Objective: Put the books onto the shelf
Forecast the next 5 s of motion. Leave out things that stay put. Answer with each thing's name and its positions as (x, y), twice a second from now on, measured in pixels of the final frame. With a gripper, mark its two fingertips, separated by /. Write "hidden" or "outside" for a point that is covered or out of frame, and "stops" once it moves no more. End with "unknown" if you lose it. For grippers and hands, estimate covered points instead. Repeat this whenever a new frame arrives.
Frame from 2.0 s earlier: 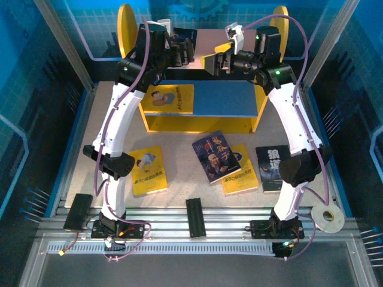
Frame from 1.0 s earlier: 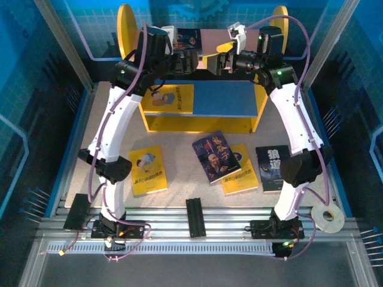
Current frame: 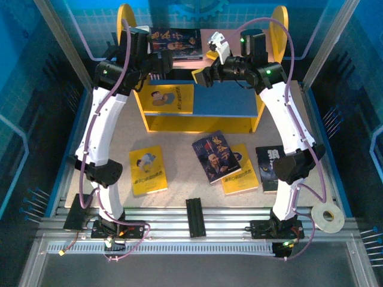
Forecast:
dark blue book with portrait: (172, 45) (172, 45) (172, 45) (171, 46) (168, 48) (165, 49) (162, 48) stops
robot's left gripper: (138, 60)/(165, 57) (139, 57)/(166, 55) (140, 57)/(166, 54) (139, 57)/(165, 54) (135, 61)/(161, 59) (129, 59)/(156, 57) (105, 54)/(135, 48) (111, 56)/(140, 52) (123, 61)/(151, 58) (144, 71)/(169, 68) (137, 74)/(162, 70)
robot's right gripper: (193, 74)/(206, 57) (193, 77)/(205, 58) (192, 78)/(203, 59) (190, 83)/(200, 62) (189, 88)/(198, 67) (186, 88)/(195, 67) (183, 86)/(192, 66) (182, 86)/(191, 66) (193, 71)/(202, 57) (195, 61)/(204, 52) (193, 62)/(201, 53)

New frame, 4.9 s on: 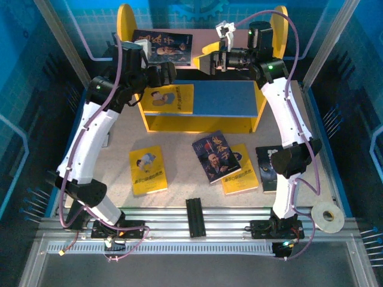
robot's left gripper: (144, 73)/(169, 69) (98, 81)/(125, 73) (99, 87)/(126, 79) (102, 90)/(128, 83) (149, 141)/(170, 135) (181, 156)/(200, 150) (192, 166)/(210, 159) (200, 166)/(217, 159) (206, 158)/(223, 151) (211, 157)/(227, 152) (211, 155)/(222, 153)
robot's right gripper: (194, 61)/(202, 53) (187, 69)/(193, 58) (178, 77)/(188, 62) (182, 78)/(194, 64) (213, 133)/(229, 127) (223, 145)/(236, 144) (230, 152)/(239, 152) (230, 156)/(234, 156) (234, 162)/(238, 162) (233, 162)/(237, 162) (228, 163)/(238, 163)

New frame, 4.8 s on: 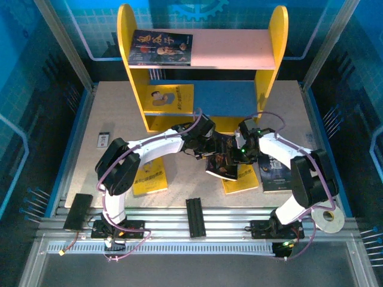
dark blue book with portrait: (223, 156) (218, 147) (212, 137) (206, 96) (200, 33) (207, 7) (207, 6) (202, 10) (197, 22) (195, 40) (192, 47)
robot's left gripper: (210, 156)/(224, 153) (213, 154)/(216, 153) (208, 146)/(210, 146) (179, 87)/(182, 87) (180, 23)/(183, 23) (193, 8)/(195, 8) (194, 12)/(197, 12) (185, 18)/(189, 17) (134, 36)/(154, 31) (128, 59)/(145, 54) (147, 64)/(158, 59)
robot's right gripper: (229, 163)/(238, 163) (228, 163)/(239, 163) (236, 144)/(249, 145) (244, 115)/(258, 114) (239, 67)/(249, 67) (214, 41)/(219, 44) (206, 32)/(207, 34) (204, 33)/(204, 34) (212, 50)/(213, 50) (215, 65)/(215, 65) (215, 71)/(215, 70)

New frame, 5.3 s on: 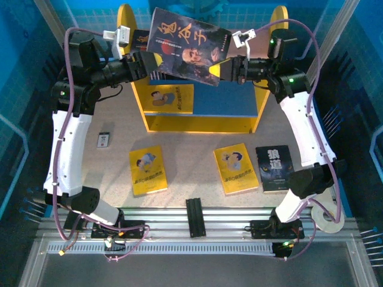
dark blue book with portrait: (189, 47) (187, 48) (172, 36) (167, 30) (168, 30) (169, 32) (168, 33) (167, 35) (166, 39) (167, 44) (167, 45)
robot's left gripper: (153, 62)/(160, 59) (158, 57)/(159, 56) (148, 47)/(149, 45) (143, 42)/(144, 40) (143, 39)/(144, 38) (143, 43)/(145, 38) (114, 49)/(123, 44) (113, 57)/(123, 51) (112, 57)/(122, 52) (112, 58)/(122, 53) (109, 61)/(120, 56)
robot's right gripper: (211, 70)/(211, 69) (207, 69)/(208, 68) (208, 64)/(211, 64) (199, 55)/(203, 56) (195, 48)/(198, 49) (194, 48)/(195, 48) (192, 54)/(193, 54) (188, 50)/(189, 50) (188, 53)/(190, 54) (186, 51)/(193, 53) (191, 53)/(202, 53)

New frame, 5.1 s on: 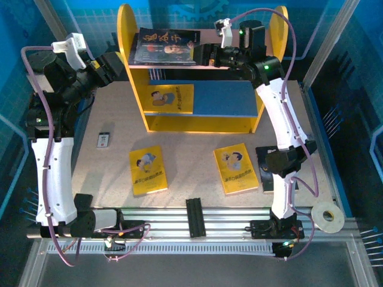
dark blue book with portrait: (168, 45) (167, 45) (166, 45) (164, 45) (162, 45) stops
robot's left gripper: (109, 61)/(120, 56) (110, 64)/(121, 59) (107, 66)/(119, 61) (107, 67)/(119, 63) (107, 67)/(119, 63) (107, 68)/(120, 64) (116, 72)/(127, 67) (130, 73)/(141, 67) (133, 68)/(144, 62) (132, 65)/(144, 59) (132, 65)/(143, 58)
robot's right gripper: (191, 53)/(203, 53) (188, 51)/(198, 51) (186, 50)/(195, 50) (184, 49)/(192, 49) (182, 47)/(190, 48) (179, 48)/(186, 49) (180, 50)/(189, 50) (187, 51)/(197, 49) (188, 54)/(198, 52) (183, 63)/(197, 57) (183, 66)/(197, 58)

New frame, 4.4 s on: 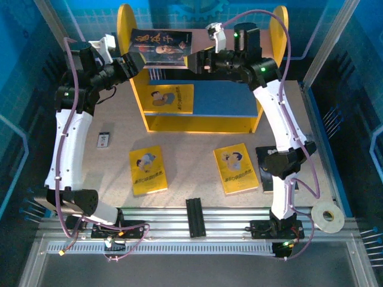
robot's left gripper: (133, 66)/(144, 59) (132, 65)/(143, 58) (131, 64)/(143, 58) (132, 64)/(144, 58) (132, 64)/(144, 58) (132, 63)/(144, 57) (132, 62)/(144, 56) (132, 62)/(144, 56) (132, 62)/(144, 56) (132, 61)/(144, 55) (120, 62)/(135, 57)

